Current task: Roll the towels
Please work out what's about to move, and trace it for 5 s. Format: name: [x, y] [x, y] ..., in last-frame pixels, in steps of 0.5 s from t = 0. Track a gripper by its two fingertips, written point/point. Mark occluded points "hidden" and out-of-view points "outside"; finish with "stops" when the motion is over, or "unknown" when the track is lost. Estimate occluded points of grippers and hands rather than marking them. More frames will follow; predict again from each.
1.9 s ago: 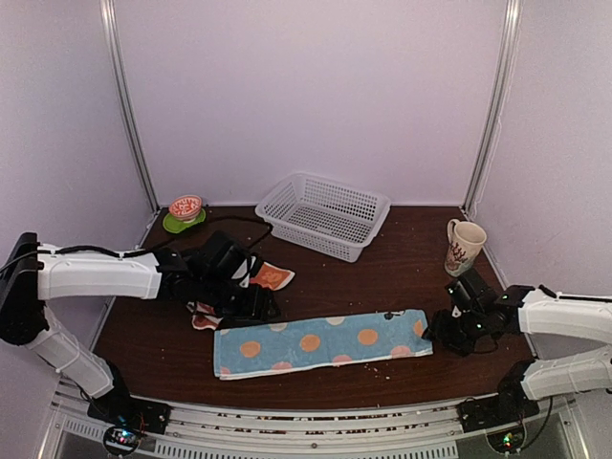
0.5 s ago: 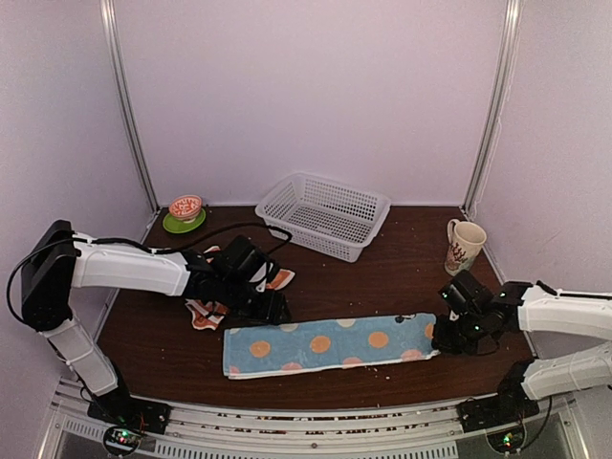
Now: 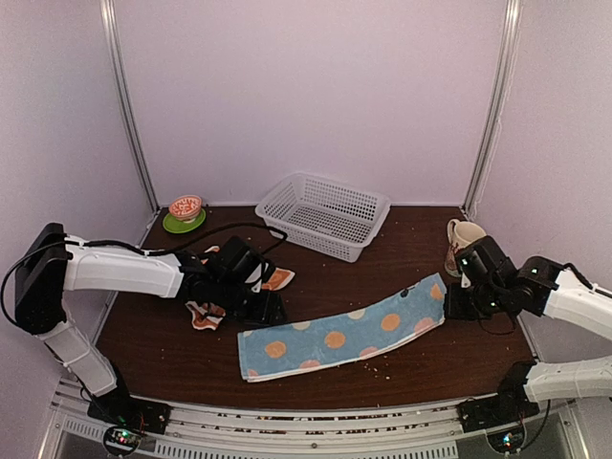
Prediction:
blue polka-dot towel: [342, 336] [349, 337] [331, 342] [322, 345] [315, 347] [312, 347] stops
robot's left gripper: [265, 319]/[286, 320] [265, 319]/[286, 320] [244, 317]/[265, 317] [224, 322]/[246, 321] [221, 325]/[242, 324] [220, 326]/[242, 325] [219, 328]/[241, 328] [219, 328]/[241, 328] [278, 329]/[293, 331] [256, 348]/[276, 347] [255, 355]/[272, 354]
robot's right gripper: [446, 306]/[447, 306] [432, 294]/[432, 294] [356, 319]/[356, 319] [310, 335]/[311, 334] [294, 344]/[294, 343] [286, 351]/[286, 351] [281, 358]/[281, 358] [264, 362]/[287, 348] [351, 326]/[369, 324] [332, 324]/[350, 322] [332, 323]/[350, 322]

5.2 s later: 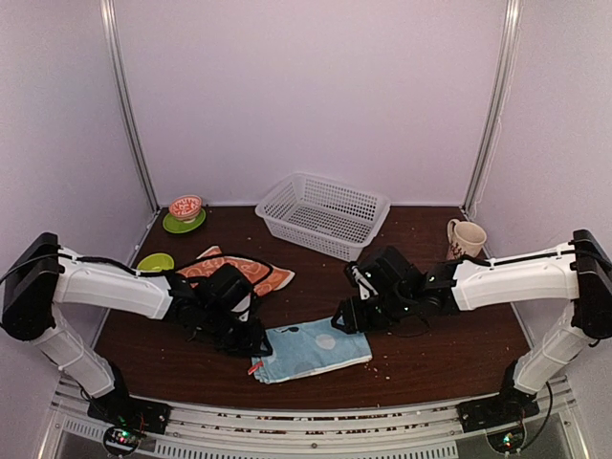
blue polka-dot towel: [308, 348] [306, 349] [302, 350] [296, 351] [296, 351] [298, 351] [320, 344] [353, 335] [357, 335] [352, 336] [347, 337]
robot's left gripper: [258, 354]/[271, 353] [261, 354]/[262, 354] [257, 358]/[257, 358] [231, 326]/[255, 329] [271, 330]/[280, 331] [267, 343]/[273, 344] [284, 338]/[289, 339] [317, 322]/[331, 324] [321, 323]/[334, 325] [317, 329]/[328, 331] [317, 331]/[328, 332]
robot's right gripper: [333, 323]/[350, 322] [339, 323]/[353, 322] [342, 331]/[354, 331] [335, 311]/[354, 310] [347, 339]/[365, 342] [340, 339]/[354, 345] [366, 339]/[367, 339] [407, 328]/[407, 328] [400, 321]/[400, 321] [386, 331]/[387, 331] [378, 330]/[378, 330]

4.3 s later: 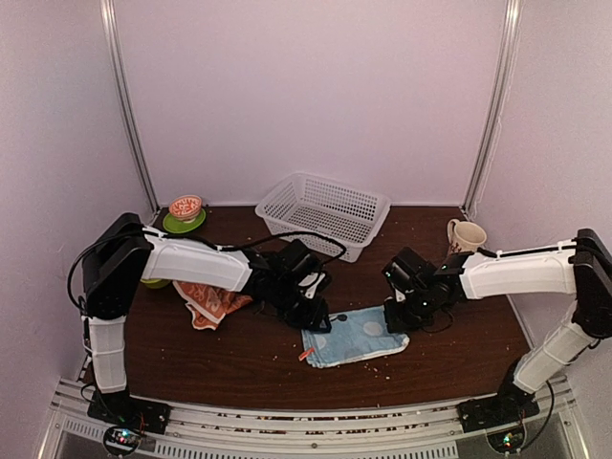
blue polka-dot towel: [354, 336] [349, 336] [344, 337] [339, 338] [337, 338] [335, 338] stops
robot's left gripper: [318, 329]/[330, 330] [317, 330]/[328, 332] [318, 331]/[328, 332] [318, 330]/[329, 332] [337, 311]/[348, 311] [355, 314]/[364, 311] [352, 316]/[358, 313] stops
robot's right gripper: [391, 326]/[392, 326] [378, 332]/[378, 332] [375, 328]/[375, 328] [362, 340]/[368, 339] [349, 342]/[365, 340] [347, 340]/[363, 339] [347, 340]/[367, 338] [372, 328]/[391, 331] [371, 344]/[388, 345] [372, 338]/[393, 341] [358, 329]/[371, 335]

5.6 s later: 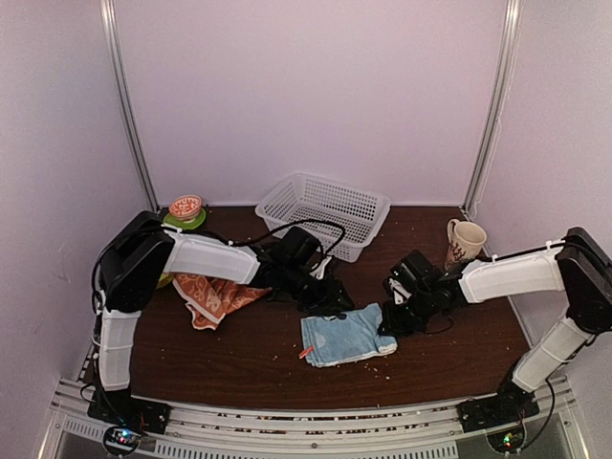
blue polka-dot towel: [347, 336] [368, 335] [361, 337] [361, 337] [361, 337] [360, 336] [358, 336] [356, 337] [354, 337] [351, 338] [349, 338]
robot's left gripper: [340, 313]/[353, 308] [322, 327]/[333, 324] [330, 320]/[340, 317] [320, 316]/[330, 312] [345, 310]/[353, 306] [344, 322]/[352, 319] [344, 322]/[351, 320] [344, 322]/[351, 320] [343, 323]/[351, 320] [340, 326]/[349, 323] [328, 316]/[341, 312]
robot's right gripper: [381, 331]/[382, 331] [398, 323]/[400, 323] [390, 327]/[392, 326] [392, 328]/[393, 327] [392, 328]/[393, 327] [388, 323]/[391, 321] [379, 326]/[389, 322] [373, 328]/[385, 323] [366, 326]/[378, 322] [354, 332]/[369, 328] [341, 340]/[364, 336]

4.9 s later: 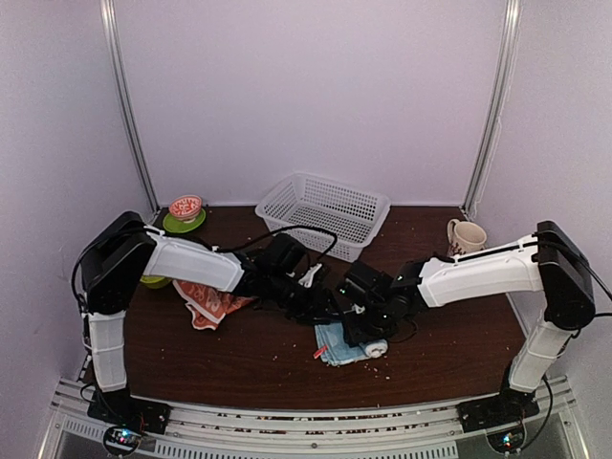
blue polka-dot towel: [349, 339] [347, 337] [347, 333] [347, 333] [349, 331] [350, 331] [350, 331] [368, 325] [368, 328] stops
robot's left gripper: [330, 322]/[343, 318] [339, 307]/[350, 302] [354, 313]/[362, 305] [349, 314]/[355, 311] [347, 317]/[353, 314] [347, 317]/[353, 314] [346, 317]/[353, 314] [325, 320]/[339, 315] [314, 331]/[327, 326] [327, 316]/[339, 310] [348, 310]/[356, 304]
robot's right gripper: [345, 340]/[366, 335] [337, 340]/[364, 335] [335, 335]/[363, 331] [335, 336]/[363, 331] [352, 324]/[379, 321] [368, 325]/[387, 331] [369, 327]/[370, 327] [384, 315]/[386, 315] [381, 317]/[383, 316] [378, 322]/[380, 321] [377, 325]/[379, 323]

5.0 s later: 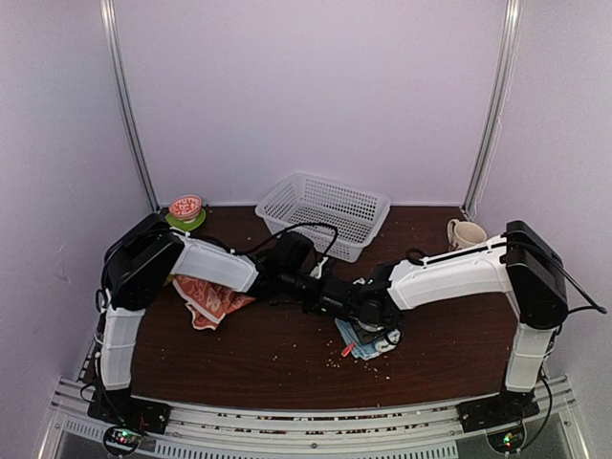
robot's left gripper: [348, 310]/[356, 304] [353, 313]/[359, 308] [350, 318]/[354, 315] [343, 321]/[349, 317] [335, 322]/[341, 319] [332, 327]/[336, 325] stops
robot's right gripper: [377, 325]/[379, 323] [372, 325]/[374, 324] [366, 325]/[374, 323] [366, 324]/[370, 323] [366, 324]/[370, 323] [362, 323]/[370, 321] [362, 321]/[367, 319] [375, 320]/[376, 320] [363, 324]/[385, 317] [366, 331]/[381, 326] [377, 320]/[381, 319]

